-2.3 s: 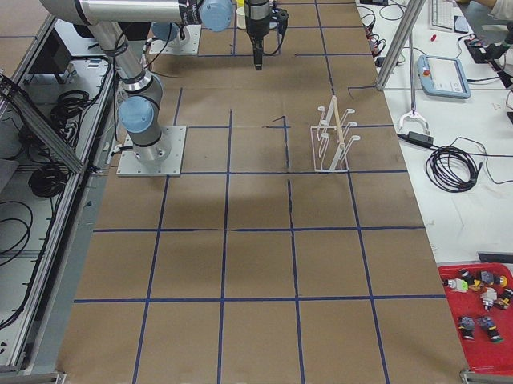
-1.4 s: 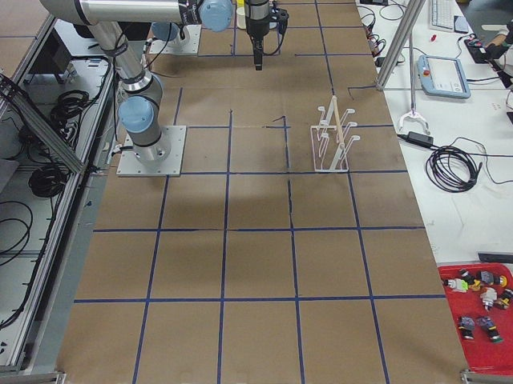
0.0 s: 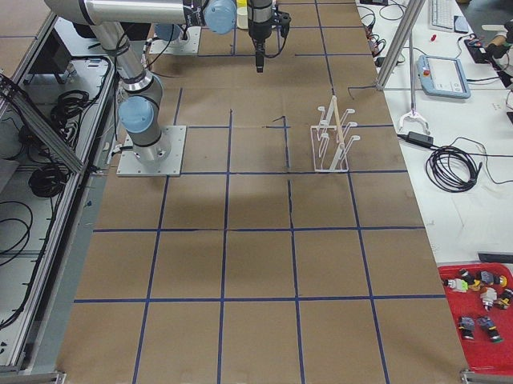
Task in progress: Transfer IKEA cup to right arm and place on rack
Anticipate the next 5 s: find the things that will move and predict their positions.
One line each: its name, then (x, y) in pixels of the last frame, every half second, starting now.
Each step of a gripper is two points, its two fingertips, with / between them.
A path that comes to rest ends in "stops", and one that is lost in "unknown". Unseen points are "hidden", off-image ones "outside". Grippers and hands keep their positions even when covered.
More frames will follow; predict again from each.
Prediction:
robot's left gripper: outside outside outside outside (273, 0)/(274, 9) (272, 9)/(273, 17) (271, 11)/(272, 19) (271, 12)/(272, 19) (272, 17)/(272, 19) (273, 13)/(273, 13) outside
robot's right gripper: (261, 55)/(260, 72) (261, 55)/(260, 72) (261, 56)/(260, 72) (261, 56)/(260, 72) (261, 56)/(260, 73) (261, 56)/(260, 72) (261, 55)/(260, 72) (261, 56)/(260, 72) (262, 58)/(261, 74) (263, 59)/(263, 75) (271, 43)/(268, 63)

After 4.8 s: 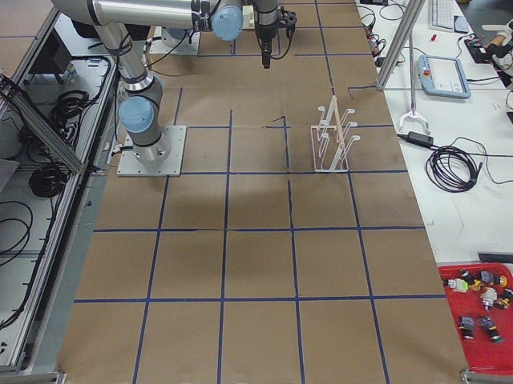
light blue cup: hidden hidden hidden hidden hidden hidden (315, 14) (310, 19) (307, 23) stops
robot's left gripper: (274, 1)/(274, 2) outside outside outside outside outside (309, 11)/(309, 11) (302, 21)/(302, 21) (299, 24)/(299, 24) stops
robot's right gripper: (268, 50)/(267, 68) (277, 34)/(272, 56) (281, 28)/(272, 51) (274, 27)/(265, 48) (277, 27)/(269, 49) (287, 29)/(280, 52) (290, 33)/(282, 55) (293, 34)/(283, 54) (302, 30)/(291, 49) (310, 26)/(299, 45) (313, 24)/(302, 43)

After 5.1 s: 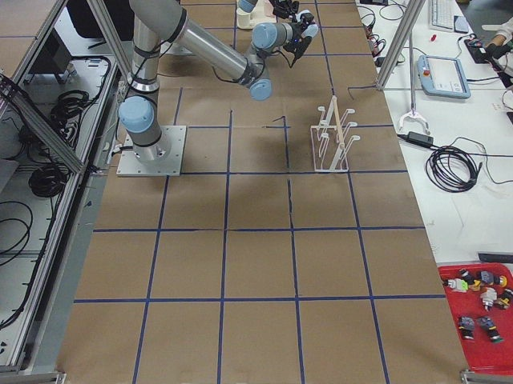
light blue cup: (307, 24) (307, 24) (307, 24) (307, 24) (307, 24) (307, 24) (307, 24) (308, 24) (318, 29) (333, 42) (348, 58)
robot's left gripper: (299, 23)/(298, 23) (299, 23)/(298, 23) (299, 23)/(298, 23) (299, 22)/(298, 22) (299, 22)/(298, 22) (300, 22)/(299, 22) (305, 19)/(295, 21) (307, 13)/(291, 18) outside/(294, 3) outside outside
robot's right gripper: (314, 24)/(302, 42) (317, 21)/(306, 40) (318, 21)/(306, 39) (315, 19)/(304, 37) (315, 19)/(305, 36) (314, 20)/(305, 34) (314, 20)/(305, 34) (315, 20)/(306, 34) (323, 20)/(315, 35) (337, 33)/(334, 50) (351, 48)/(354, 63)

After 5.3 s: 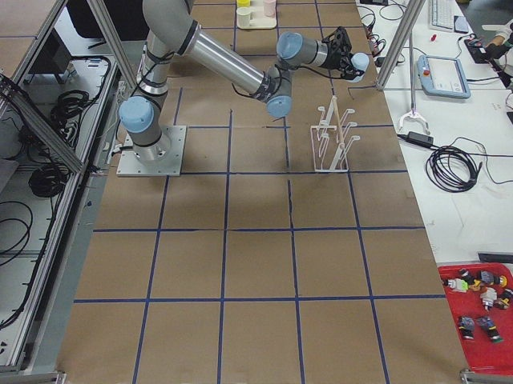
light blue cup: (357, 66) (358, 79) (360, 92) (360, 103) (355, 110) (351, 118) stops
robot's left gripper: outside outside outside outside outside outside outside outside (249, 3)/(248, 11) (247, 11)/(246, 19) (246, 12)/(246, 19)
robot's right gripper: (358, 59)/(363, 73) (364, 77)/(370, 88) (365, 93)/(371, 105) (362, 96)/(367, 108) (356, 99)/(362, 110) (354, 96)/(359, 109) (355, 91)/(362, 107) (360, 77)/(367, 94) (348, 51)/(354, 70) (334, 36)/(329, 60) (320, 17)/(313, 41)

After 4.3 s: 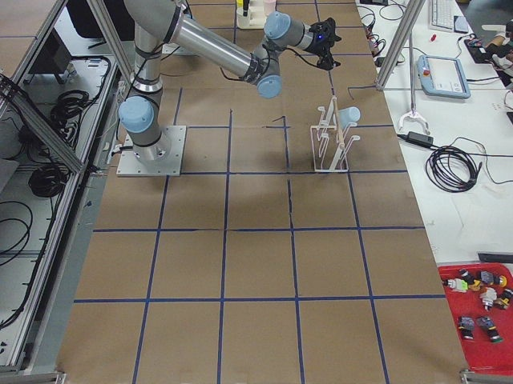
cream white cup: (244, 17) hidden hidden hidden hidden hidden hidden hidden hidden hidden (314, 9)
robot's left gripper: (248, 9)/(247, 17) (247, 11)/(246, 19) (245, 15)/(245, 20) (245, 17)/(245, 17) (250, 3)/(249, 4) outside outside outside outside outside (308, 8)/(308, 8)
robot's right gripper: (340, 42)/(339, 64) (325, 23)/(319, 48) (318, 15)/(310, 38) (318, 14)/(309, 37) (318, 16)/(309, 39) (319, 16)/(310, 39) (318, 16)/(310, 39) (317, 14)/(309, 37) (316, 14)/(307, 37) (315, 16)/(306, 38) (311, 19)/(302, 41)

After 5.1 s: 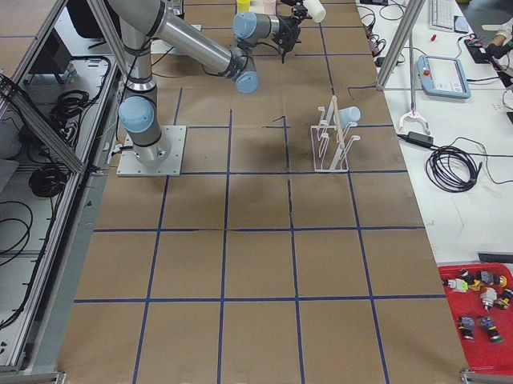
cream white cup: (314, 9) (312, 12) (310, 15) (308, 19) (308, 19) (308, 19) (308, 19) (308, 19) (309, 20) (313, 23) (316, 26)
robot's left gripper: (306, 11)/(306, 11) (303, 15)/(303, 16) (299, 18)/(299, 18) (299, 19)/(298, 19) (299, 18)/(298, 18) (299, 18)/(298, 18) (299, 17)/(298, 17) (299, 17)/(298, 17) (301, 16)/(298, 17) (306, 11)/(293, 15) outside
robot's right gripper: (311, 19)/(301, 40) (310, 19)/(299, 38) (314, 13)/(302, 32) (316, 13)/(305, 32) (317, 14)/(306, 33) (318, 14)/(307, 32) (319, 12)/(308, 31) (318, 14)/(310, 28) stops

